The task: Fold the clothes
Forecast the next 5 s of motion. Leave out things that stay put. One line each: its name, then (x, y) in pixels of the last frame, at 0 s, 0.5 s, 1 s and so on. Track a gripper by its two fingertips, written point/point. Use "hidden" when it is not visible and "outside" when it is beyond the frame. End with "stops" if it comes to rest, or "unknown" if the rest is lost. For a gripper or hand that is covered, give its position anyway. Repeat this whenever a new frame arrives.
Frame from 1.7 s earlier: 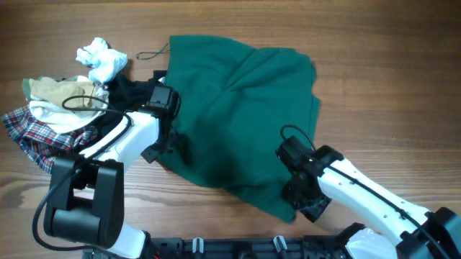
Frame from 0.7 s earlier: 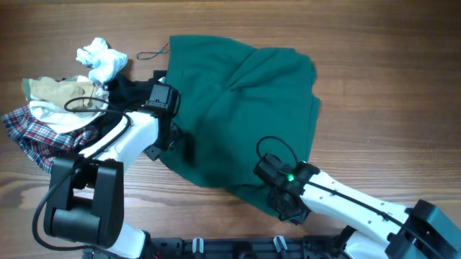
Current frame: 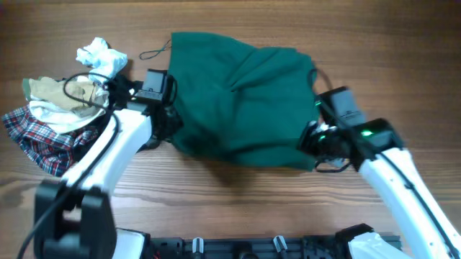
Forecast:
green garment with straps: (242, 104) (245, 111) (241, 119) (252, 117) (250, 108) (248, 100) (244, 98) (243, 97) (243, 97) (243, 97) (243, 105)
robot's left gripper: (167, 130)/(167, 130) (171, 124)/(171, 124) (163, 148)/(163, 148) (168, 113)/(168, 112) (166, 69)/(166, 69) (157, 72)/(181, 52) (150, 108)/(185, 97) (153, 121)/(186, 110) (152, 115)/(183, 109) (164, 115)/(168, 115) (164, 124)/(165, 124)
robot's right gripper: (306, 147)/(306, 147) (346, 149)/(346, 149) (351, 161)/(351, 161) (336, 103)/(336, 104) (319, 69)/(319, 69) (294, 63)/(321, 65) (301, 94)/(332, 101) (298, 119)/(328, 127) (301, 123)/(331, 131) (297, 131)/(324, 136) (312, 145)/(313, 145)

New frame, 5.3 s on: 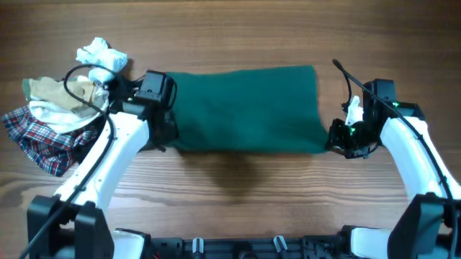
green garment with straps: (243, 111) (244, 122) (243, 111) (242, 107) (242, 107) (242, 107) (253, 106) (277, 106) (234, 109) (268, 104) (283, 107)
robot's left gripper: (160, 138)/(160, 138) (173, 142)/(174, 142) (161, 110)/(161, 110) (157, 86)/(157, 86) (137, 113)/(170, 102) (139, 116)/(171, 105) (139, 120)/(172, 109) (139, 120)/(172, 110) (140, 120)/(173, 109) (141, 120)/(173, 110) (136, 95)/(171, 83)
robot's right gripper: (327, 148)/(327, 148) (334, 135)/(334, 135) (333, 97)/(333, 97) (327, 86)/(327, 86) (302, 107)/(318, 111) (285, 116)/(300, 122) (316, 117)/(316, 117) (341, 105)/(342, 105) (264, 118)/(265, 118) (331, 104)/(332, 104) (308, 93)/(309, 93)

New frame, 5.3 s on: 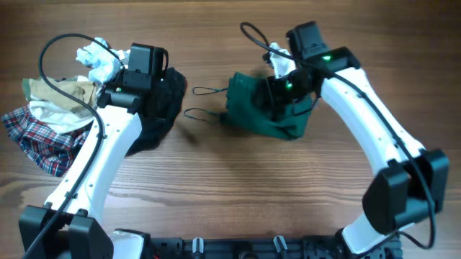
green garment with straps: (267, 106) (268, 105) (268, 105) (272, 96) (359, 87) (421, 88) (429, 95) (436, 103) (432, 98) (426, 88) (424, 86)
robot's right gripper: (254, 101)/(272, 98) (274, 94)/(303, 98) (291, 109)/(318, 118) (285, 112)/(288, 113) (373, 82)/(374, 83) (460, 111)/(460, 123) (446, 118)/(446, 153) outside (429, 110)/(429, 111) (405, 87)/(405, 87) (405, 68)/(405, 68)

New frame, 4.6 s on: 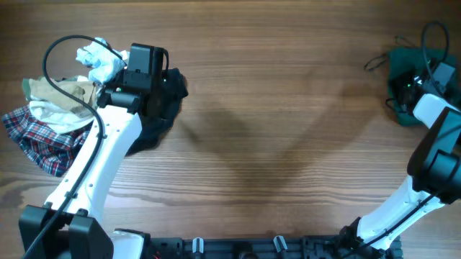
green garment with straps: (424, 86) (424, 86) (424, 86) (418, 84) (399, 73) stops
robot's left gripper: (142, 96)/(177, 84) (142, 96)/(177, 84) (142, 96)/(177, 84) (142, 97)/(177, 84) (142, 96)/(177, 84) (135, 82)/(173, 71) (111, 85)/(156, 79) (125, 102)/(168, 100) (110, 107)/(152, 112) (127, 132)/(163, 135) (131, 137)/(165, 139)
robot's right gripper: (398, 84)/(398, 84) (431, 57)/(431, 57) (455, 92)/(455, 92) (426, 89)/(426, 89) (412, 67)/(426, 79) outside outside stops

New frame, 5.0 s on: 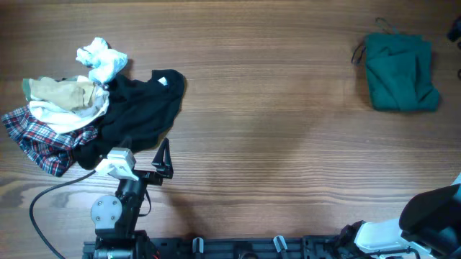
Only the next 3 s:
robot's right gripper: outside (420, 3)/(456, 22) (315, 29)/(366, 9) (314, 125)/(357, 110) (314, 139)/(352, 128) stops

